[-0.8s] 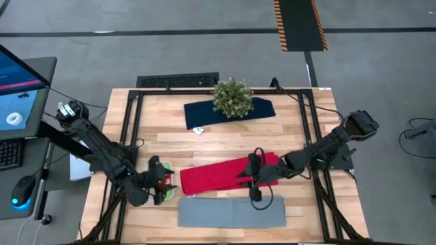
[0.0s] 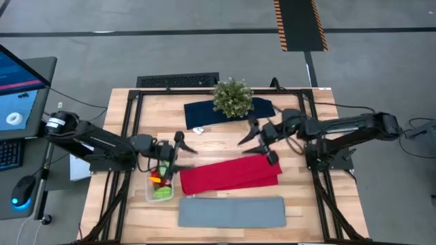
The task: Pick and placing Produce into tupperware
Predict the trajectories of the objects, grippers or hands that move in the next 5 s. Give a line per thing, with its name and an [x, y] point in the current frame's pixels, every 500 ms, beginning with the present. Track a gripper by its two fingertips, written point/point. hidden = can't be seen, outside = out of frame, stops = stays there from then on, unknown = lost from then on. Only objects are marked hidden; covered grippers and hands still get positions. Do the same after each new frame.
robot's left gripper: [199, 157]/[195, 171] [179, 141]/[176, 154] [169, 144]/[166, 157] [171, 148]/[167, 161] [170, 149]/[167, 162] [171, 144]/[169, 157] stops
robot's right gripper: [239, 155]/[235, 147] [271, 149]/[268, 140] [283, 156]/[280, 148] [276, 157]/[273, 149] [274, 152]/[273, 143] stops

